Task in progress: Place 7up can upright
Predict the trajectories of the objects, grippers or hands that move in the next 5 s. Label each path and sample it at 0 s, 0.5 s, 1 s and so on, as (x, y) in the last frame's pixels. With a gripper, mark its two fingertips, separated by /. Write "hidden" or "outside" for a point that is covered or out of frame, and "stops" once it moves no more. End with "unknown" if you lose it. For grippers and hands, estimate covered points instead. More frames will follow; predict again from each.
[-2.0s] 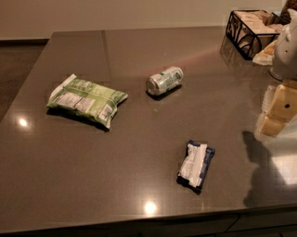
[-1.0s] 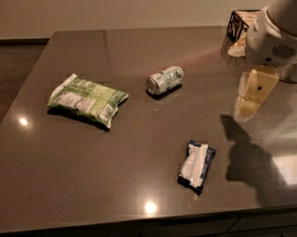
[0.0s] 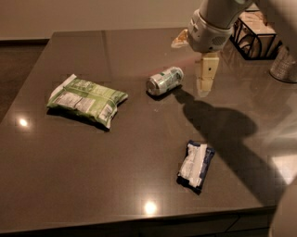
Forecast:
silver and green 7up can: (164, 81) (164, 81) (164, 81) (164, 81) (165, 81) (168, 78) (175, 69) (174, 66) (173, 63) (174, 60) (177, 59)
robot gripper with tan fingers: (172, 46)/(202, 94) (162, 51)/(196, 94) (152, 57)/(190, 93) (151, 61)/(188, 93) (156, 66)/(182, 90) (162, 67)/(180, 83) (168, 56)/(188, 74) (165, 53)/(188, 70) (162, 50)/(187, 67) (162, 48)/(187, 64) (165, 46)/(191, 62)

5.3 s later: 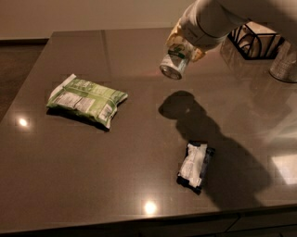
silver and green 7up can: (179, 57) (177, 57) (178, 54) (171, 54) (167, 59) (169, 64) (172, 69) (174, 72) (172, 75) (169, 78) (165, 78)
robot gripper with tan fingers: (167, 44)/(193, 61) (166, 45)/(191, 58) (166, 42)/(188, 53) (160, 44)/(183, 50) (155, 52)/(178, 50) (156, 61)/(181, 55) (159, 67)/(184, 58) (162, 70)/(186, 62) (160, 73)/(185, 65) (157, 75)/(182, 68) (153, 77)/(178, 69)

